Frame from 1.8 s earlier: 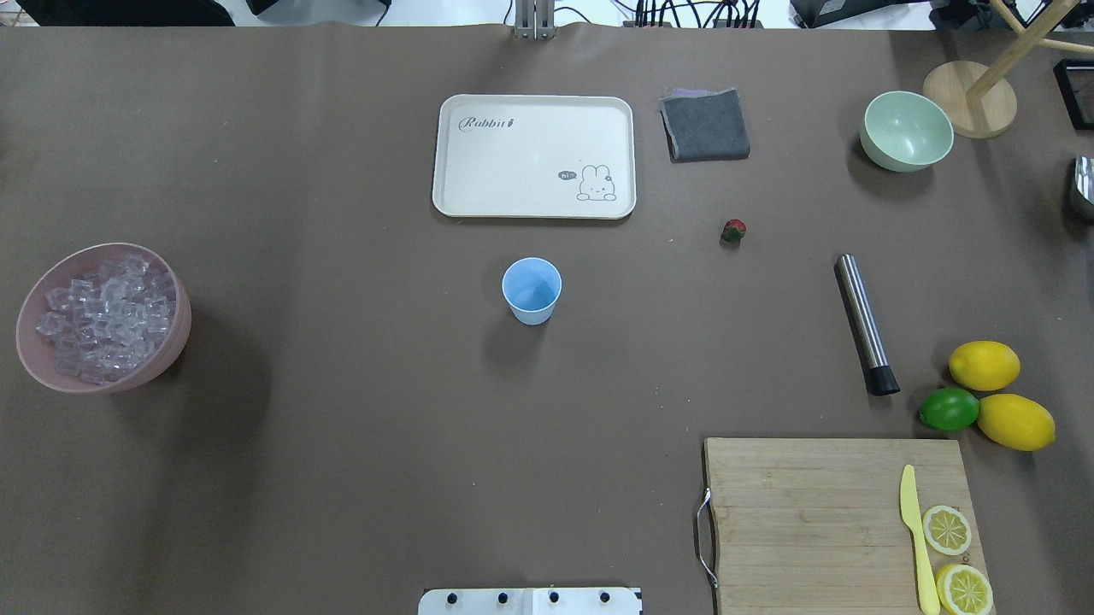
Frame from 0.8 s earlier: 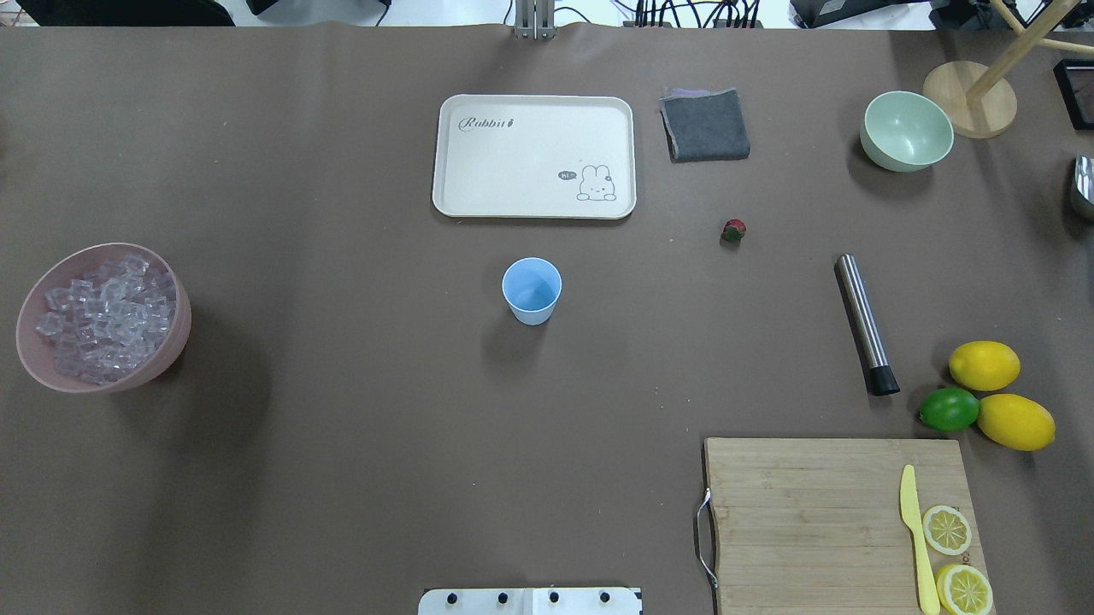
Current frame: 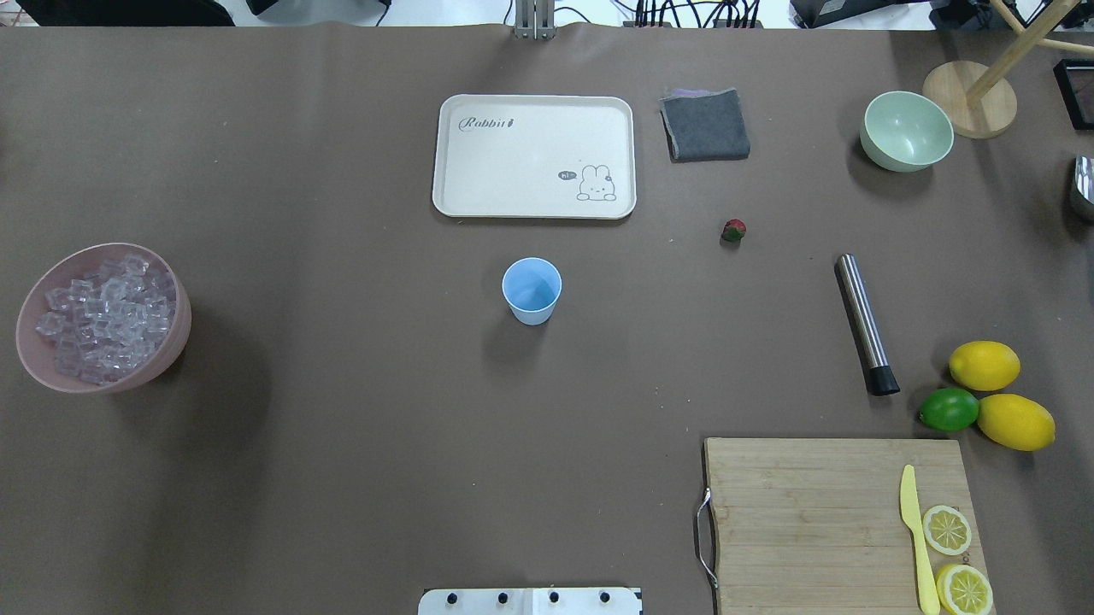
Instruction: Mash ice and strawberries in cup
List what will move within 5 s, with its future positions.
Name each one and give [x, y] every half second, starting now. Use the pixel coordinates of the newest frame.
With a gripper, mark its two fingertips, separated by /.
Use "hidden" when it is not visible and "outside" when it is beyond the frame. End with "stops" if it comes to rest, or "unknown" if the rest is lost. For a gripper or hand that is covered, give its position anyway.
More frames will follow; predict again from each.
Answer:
robot's left gripper: outside outside outside outside outside [2, 257]/[60, 265] [75, 304]/[136, 314] [95, 322]/[150, 334] [105, 326]/[149, 335] [119, 327]/[147, 333] [119, 316]/[137, 320]

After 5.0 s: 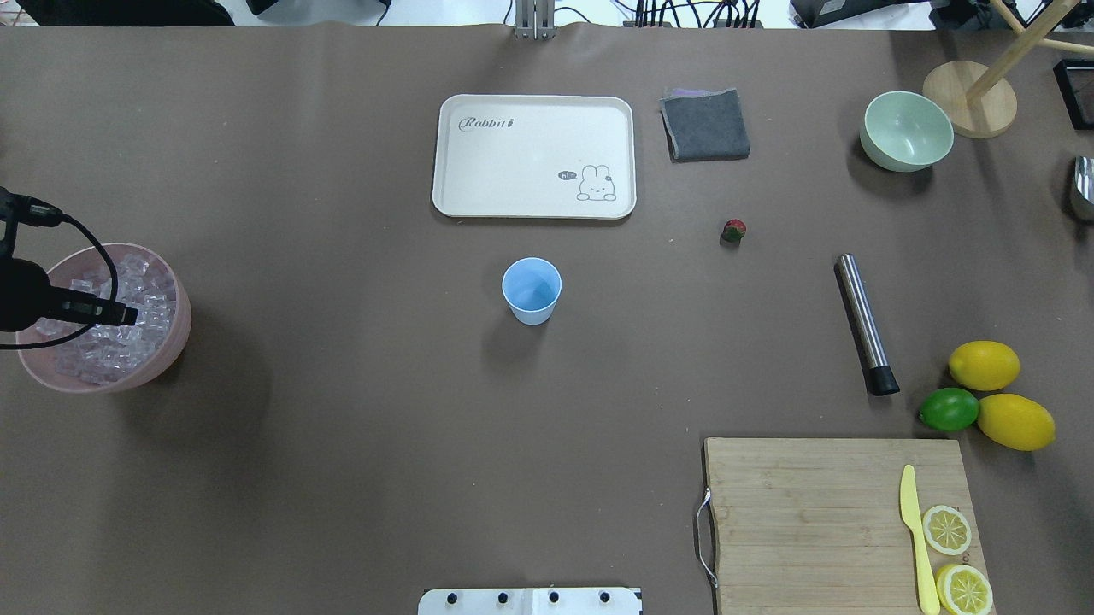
clear ice cube: [130, 318] [206, 266] [325, 254] [421, 264] [508, 274] [532, 276] [532, 292] stops
robot's left gripper: [117, 312]/[136, 316] [170, 251]/[188, 254] [317, 252]/[335, 253] [432, 280]/[451, 278] [492, 288]/[511, 286] [509, 284]/[529, 281] [512, 283]/[548, 279] [481, 281]/[543, 276] [341, 262]/[403, 270] [112, 247]/[173, 270] [35, 268]/[93, 292]

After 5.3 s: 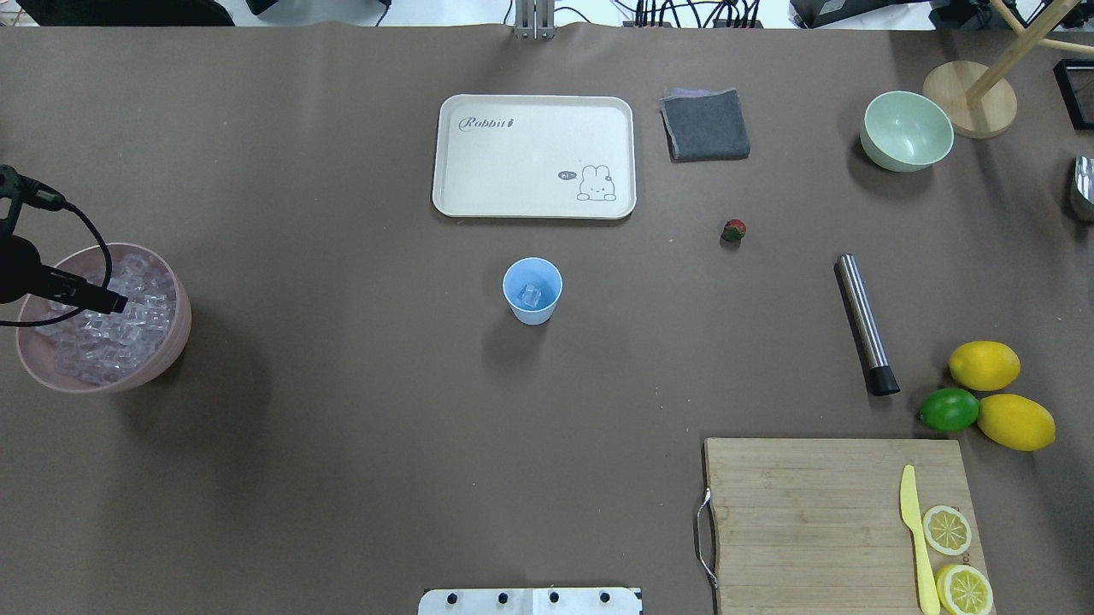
clear ice cube: [125, 301] [125, 301] [126, 300] [124, 297] [120, 291] [124, 263] [185, 227] [336, 233] [478, 240] [521, 253] [542, 275]
robot's left gripper: [71, 285]/[123, 305] [93, 295]/[129, 309] [103, 296]/[127, 305] [105, 294]/[129, 303] [108, 293]/[122, 298] [98, 272]/[112, 277] [169, 216]/[182, 219] [350, 235]/[364, 234] [468, 255]/[483, 252] [517, 266]/[531, 264] [515, 284]/[547, 279]

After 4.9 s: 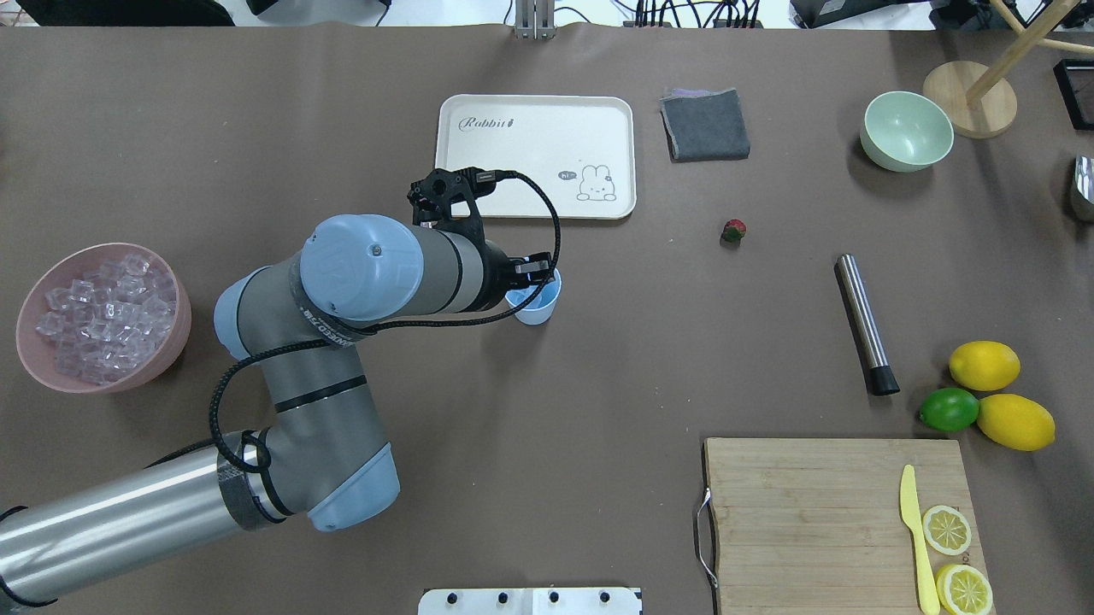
clear ice cube: [544, 268] [538, 299] stops
robot's left gripper: [518, 279]/[541, 275] [488, 291]/[551, 281] [366, 261]/[437, 266] [173, 209]/[246, 232] [89, 233]/[157, 260] [47, 275]/[109, 301] [55, 294]/[114, 316] [76, 314]/[129, 333] [78, 320]/[124, 336] [82, 320]/[128, 337] [92, 323]/[136, 340]

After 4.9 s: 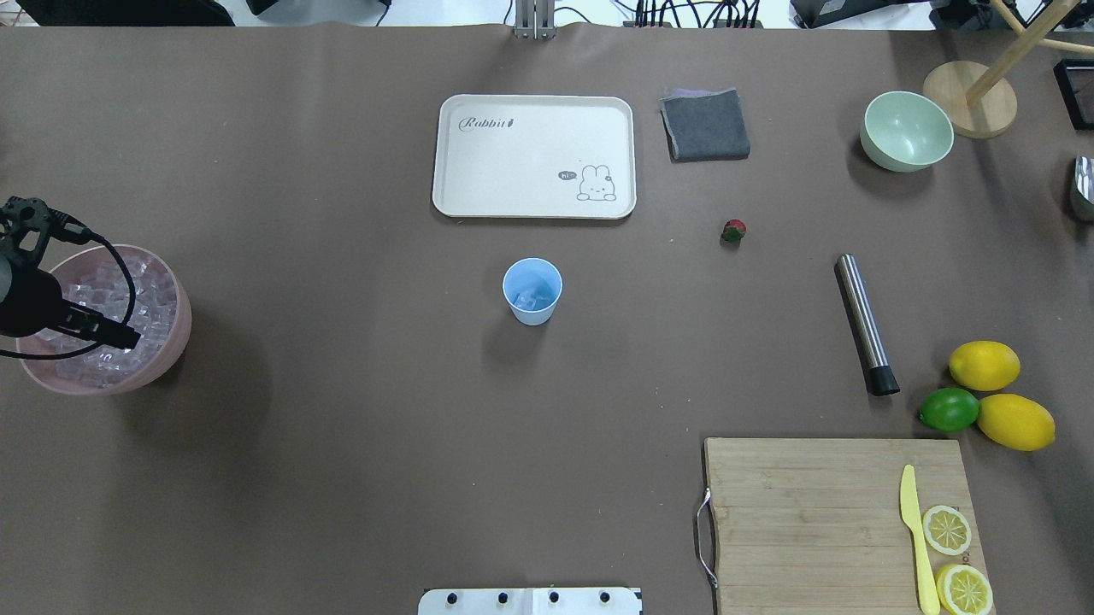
robot's left gripper: [91, 324]/[135, 341] [78, 306]/[123, 322] [21, 261]/[77, 264] [31, 271]/[86, 263] [80, 317]/[131, 316] [102, 337]/[152, 336] [109, 355]/[157, 345] [110, 358]/[155, 343] [117, 357]/[160, 338] [133, 365]/[175, 343] [141, 370]/[180, 349]

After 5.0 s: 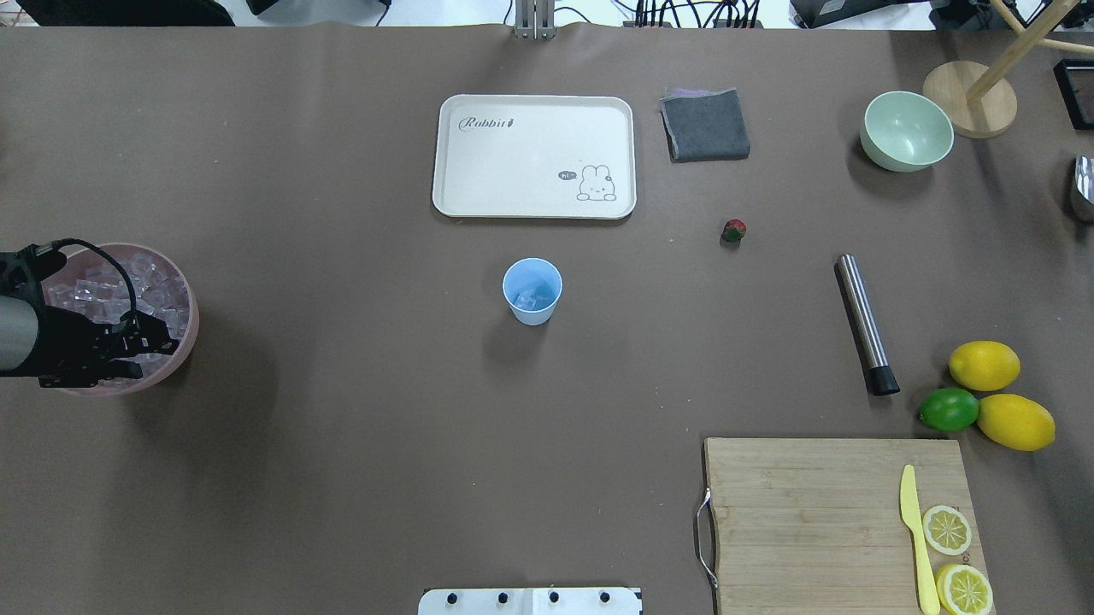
clear ice cube: [152, 359] [152, 355] [154, 347] [180, 296] [262, 267] [412, 266] [488, 271] [502, 282] [515, 292] stops
robot's left gripper: [142, 370]/[181, 349] [157, 361]/[172, 353] [148, 351]/[163, 343] [152, 295]/[167, 289] [282, 232]/[298, 229] [428, 251]/[444, 248] [509, 277]/[526, 273] [521, 281]/[541, 274] [485, 280]/[543, 258] [376, 242]/[449, 250] [143, 148]/[215, 180]
robot's right gripper: outside outside outside outside outside outside outside outside outside outside [1068, 252]/outside

